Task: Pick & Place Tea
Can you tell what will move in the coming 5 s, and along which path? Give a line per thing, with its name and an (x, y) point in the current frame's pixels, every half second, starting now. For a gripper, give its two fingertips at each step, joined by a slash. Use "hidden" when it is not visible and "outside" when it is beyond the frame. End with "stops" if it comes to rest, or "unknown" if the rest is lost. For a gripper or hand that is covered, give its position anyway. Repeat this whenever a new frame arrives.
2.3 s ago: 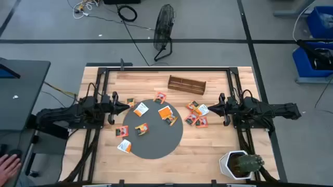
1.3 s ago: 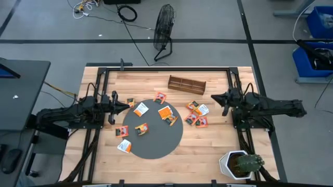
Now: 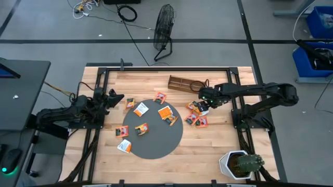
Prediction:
white and orange tea packet: (201, 111) (200, 111) (200, 111) (198, 109) (186, 98) (174, 88) (168, 86) (165, 85) (162, 86) (163, 92) (163, 95)
robot's left gripper: (125, 96)/(125, 96) (125, 96)/(125, 96) (125, 96)/(125, 96) (125, 96)/(125, 96) (124, 94)/(123, 94) (135, 91)/(135, 91) (148, 85)/(149, 87) (157, 85)/(159, 89) (158, 86)/(160, 88) (159, 90)/(159, 90) (161, 96)/(161, 96)
robot's right gripper: (204, 108)/(211, 105) (204, 111)/(210, 108) (204, 112)/(210, 111) (205, 110)/(205, 110) (190, 94)/(190, 94) (178, 87)/(178, 87) (168, 84)/(168, 84) (166, 83)/(166, 83) (165, 85)/(165, 85) (167, 85)/(168, 82) (166, 97)/(166, 90)

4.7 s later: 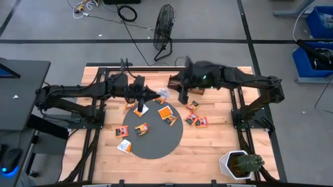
white and orange tea packet: (163, 95) (163, 95) (163, 96) (163, 96) (173, 86) (179, 78) (177, 78) stops
robot's left gripper: (160, 95)/(160, 95) (161, 96)/(161, 96) (161, 95)/(161, 95) (161, 97)/(161, 97) (160, 99)/(160, 101) (157, 100)/(157, 102) (156, 100)/(156, 102) (156, 102)/(156, 104) (156, 103)/(156, 105) (156, 106)/(155, 108) (155, 108)/(155, 110)
robot's right gripper: (167, 87)/(168, 80) (166, 98)/(164, 91) (166, 96)/(165, 95) (166, 92)/(166, 92) (171, 85)/(171, 85) (182, 73)/(182, 73) (178, 74)/(178, 74) (177, 76)/(177, 76) (175, 77)/(175, 77) (176, 77)/(177, 75) (178, 74)/(180, 71)

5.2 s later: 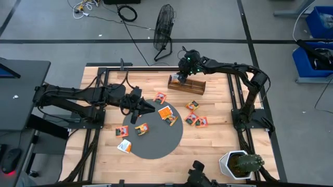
robot's left gripper: (154, 109)/(154, 111) (130, 116)/(132, 119) (119, 130)/(126, 134) (115, 144)/(121, 149) (117, 147)/(123, 151) (119, 146)/(123, 150) (120, 147)/(120, 147) (119, 142)/(119, 142) (129, 118)/(129, 118) (138, 106)/(138, 106) (148, 103)/(148, 103)
robot's right gripper: (177, 73)/(179, 69) (177, 77)/(178, 73) (174, 92)/(175, 88) (173, 94)/(174, 90) (173, 95)/(174, 91) (173, 95)/(174, 91) (173, 95)/(174, 91) (168, 95)/(169, 92) (163, 95)/(163, 92) (155, 103)/(156, 97) (153, 104)/(154, 99)

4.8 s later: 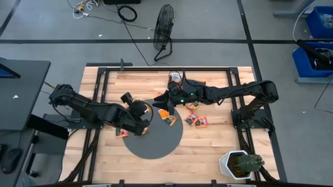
white and orange tea packet: hidden (145, 102) (147, 101) (150, 100) (152, 99) (152, 99) (153, 99) (155, 99) (160, 99) (163, 99) (161, 95)
robot's left gripper: (146, 104)/(146, 104) (146, 96)/(146, 97) (150, 101)/(150, 101) (149, 96)/(149, 96) (151, 96)/(151, 96) (151, 96)/(151, 96) (151, 96)/(151, 96) (151, 96)/(152, 97) (149, 94)/(150, 99) (156, 95)/(156, 101) (153, 90)/(154, 96)
robot's right gripper: (153, 104)/(154, 99) (154, 104)/(155, 100) (154, 102)/(154, 96) (155, 96)/(158, 90) (153, 98)/(156, 93) (152, 101)/(155, 96) (152, 102)/(154, 99) (154, 100)/(154, 100) (164, 101)/(164, 101) (168, 99)/(168, 99) (165, 95)/(165, 95)

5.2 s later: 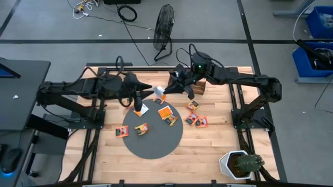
white and orange tea packet: (160, 92) (160, 84) (159, 84) (158, 84) (157, 87) (156, 92) (155, 92) (154, 90) (155, 89) (160, 84) (169, 69)
robot's left gripper: (152, 87)/(154, 92) (151, 82)/(153, 87) (155, 78)/(156, 83) (158, 82)/(158, 85) (157, 89)/(157, 89) (156, 93)/(156, 93) (155, 91)/(155, 91) (155, 89)/(155, 89) (155, 89)/(155, 89) (151, 88)/(152, 92) (146, 87)/(147, 92)
robot's right gripper: (163, 93)/(163, 93) (165, 85)/(165, 85) (165, 85)/(165, 85) (164, 85)/(164, 85) (168, 83)/(166, 78) (161, 87)/(160, 80) (157, 91)/(157, 85) (157, 90)/(157, 85) (157, 89)/(157, 89) (162, 79)/(162, 79) (171, 66)/(171, 66)

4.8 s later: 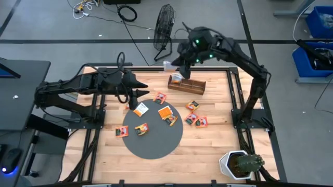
white and orange tea packet: (170, 66) (169, 73) (174, 74) (178, 74) (177, 77) stops
robot's left gripper: (148, 86)/(149, 92) (143, 87)/(145, 92) (144, 87)/(145, 92) (146, 84)/(148, 89) (147, 83)/(149, 88) (147, 83)/(149, 88) (144, 85)/(146, 89) (143, 91)/(145, 95) (142, 101)/(144, 104) (138, 108)/(140, 112) (137, 109)/(140, 113)
robot's right gripper: (172, 65)/(172, 65) (169, 71)/(169, 71) (175, 72)/(175, 72) (179, 72)/(179, 72) (178, 77)/(178, 77) (178, 78)/(178, 77) (176, 72)/(177, 70) (182, 87)/(183, 84) (177, 95)/(178, 93) (170, 100)/(172, 98) (169, 100)/(171, 98)

